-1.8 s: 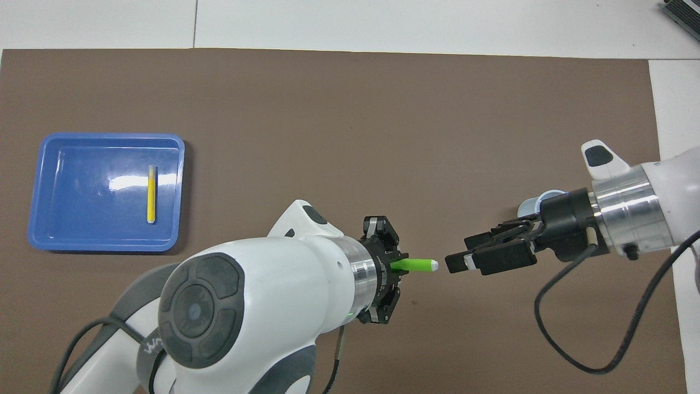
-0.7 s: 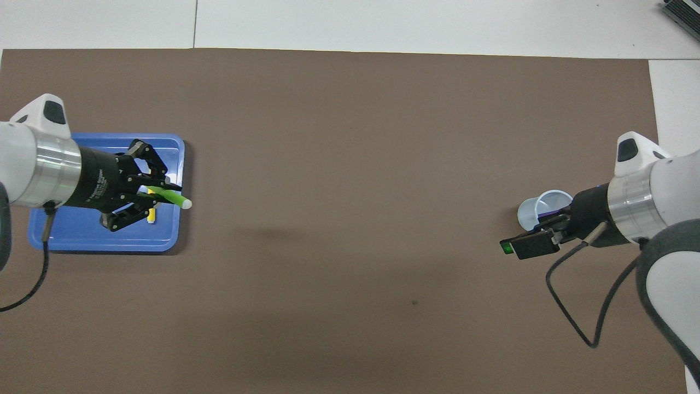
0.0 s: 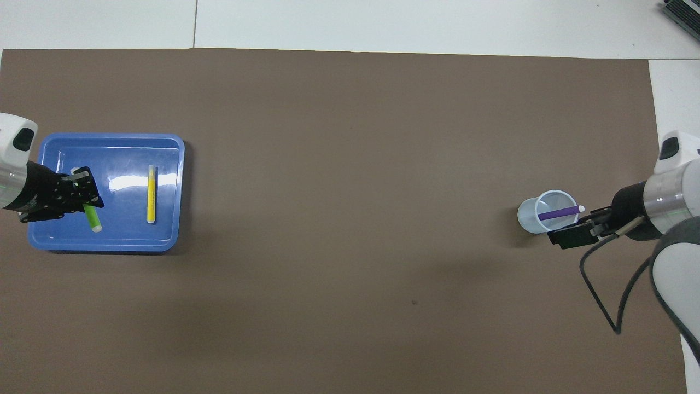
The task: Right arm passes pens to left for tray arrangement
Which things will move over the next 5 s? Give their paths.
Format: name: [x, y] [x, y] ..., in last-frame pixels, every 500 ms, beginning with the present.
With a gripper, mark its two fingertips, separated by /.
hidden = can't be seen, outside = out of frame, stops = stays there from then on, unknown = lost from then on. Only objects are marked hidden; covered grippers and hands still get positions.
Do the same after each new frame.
green pen: [87, 204] [84, 190] [102, 182] [106, 183] [111, 186] [115, 189] [116, 189] [116, 188] hidden hidden hidden
robot's left gripper: [97, 201]/[90, 206] [92, 193]/[83, 195] [109, 185]/[102, 186] [113, 187]/[105, 188] [121, 190]/[100, 192] [115, 189]/[93, 192] [123, 182]/[95, 195] [162, 187]/[128, 215] [203, 193]/[167, 234] [228, 208]/[195, 255] [232, 212]/[201, 260]
robot's right gripper: [593, 217]/[553, 236] [608, 212]/[566, 229] [615, 211]/[571, 223] [606, 212]/[563, 219] [607, 207]/[564, 212] [603, 202]/[561, 209] [598, 200]/[560, 206] [592, 203]/[561, 207] [585, 205]/[564, 208] [580, 206]/[567, 208] [580, 205]/[570, 206]

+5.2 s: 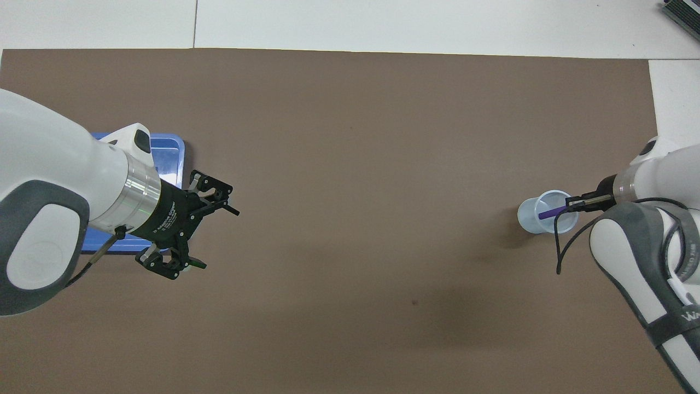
purple pen: [555, 211] [558, 215] [563, 220] [570, 220] [568, 234] [539, 241] [504, 248] [474, 256] [441, 271] [415, 284] [410, 286]
robot's left gripper: [232, 212]/[202, 260] [232, 212]/[202, 261] [231, 211]/[202, 261] [230, 211]/[203, 261] [230, 211]/[203, 261] [230, 210]/[204, 261] [230, 209]/[204, 260] [231, 198]/[212, 250] [271, 202]/[261, 257] [343, 226]/[342, 284] [371, 242]/[381, 302]
robot's right gripper: [579, 205]/[570, 206] [579, 209]/[571, 210] [583, 214]/[574, 216] [590, 217]/[581, 218] [594, 232]/[584, 233] [564, 238]/[555, 239] [532, 246]/[525, 247] [508, 253]/[501, 253] [478, 271]/[472, 272] [449, 282]/[443, 284] [447, 283]/[441, 284]

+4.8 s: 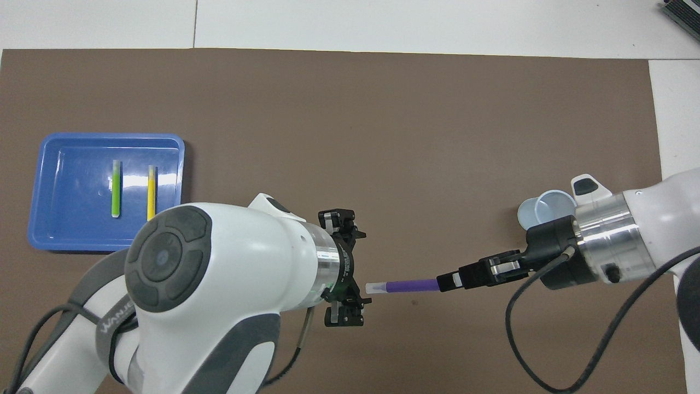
purple pen: [411, 286] [408, 288] [406, 290] [407, 294] [406, 295] [404, 296] [369, 281] [261, 237] [157, 211] [83, 216] [47, 209]
robot's left gripper: [360, 237]/[364, 296] [379, 250]/[393, 310] [395, 272]/[408, 323] [399, 283]/[407, 314] [401, 291]/[404, 302] [401, 291]/[404, 302] [370, 282]/[371, 293] [269, 229]/[268, 239] [162, 205]/[158, 215] [84, 212]/[78, 220] [50, 210]/[42, 214]
robot's right gripper: [448, 283]/[442, 284] [442, 286]/[436, 287] [441, 286]/[435, 288] [441, 286]/[435, 288] [440, 287]/[435, 288] [443, 285]/[433, 288] [461, 279]/[434, 286] [498, 262]/[465, 270] [551, 241]/[512, 249] [590, 230]/[543, 239] [635, 219]/[580, 227]

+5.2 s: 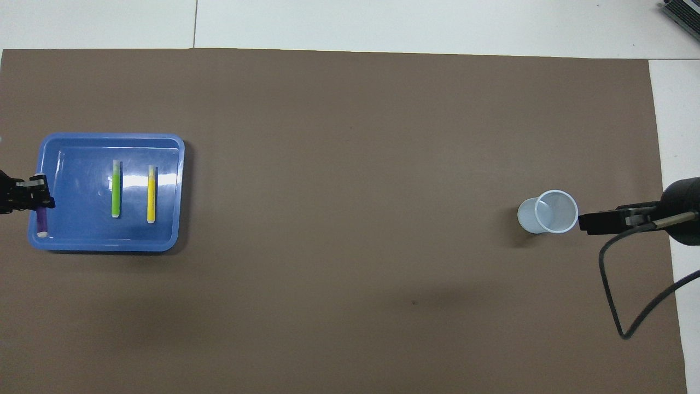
purple pen: [42, 205] [58, 188] [72, 182] [66, 184] [69, 186] [57, 187] stops
robot's left gripper: [47, 202]/[38, 205] [64, 186]/[56, 187] [76, 180]/[68, 180] [69, 182]/[62, 182] [79, 182]/[52, 183] [77, 181]/[35, 183] [45, 196]/outside [14, 225]/outside [30, 229]/outside [48, 218]/outside [44, 202]/outside
robot's right gripper: [640, 214]/[584, 222] [676, 193]/[618, 198] [671, 188]/[615, 192] [678, 194]/[621, 199] [679, 200]/[621, 203] [678, 206]/[620, 209] stops

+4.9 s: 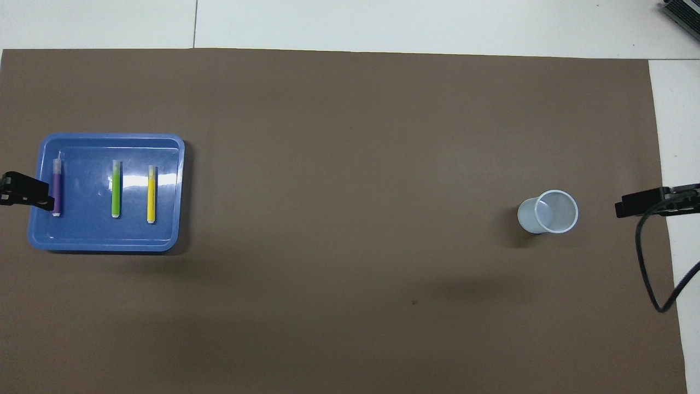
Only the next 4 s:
robot's left gripper: [46, 204]/outside [43, 202]/outside [44, 201]/outside [38, 199]/outside [48, 194]/outside [77, 190]/[20, 196] stops

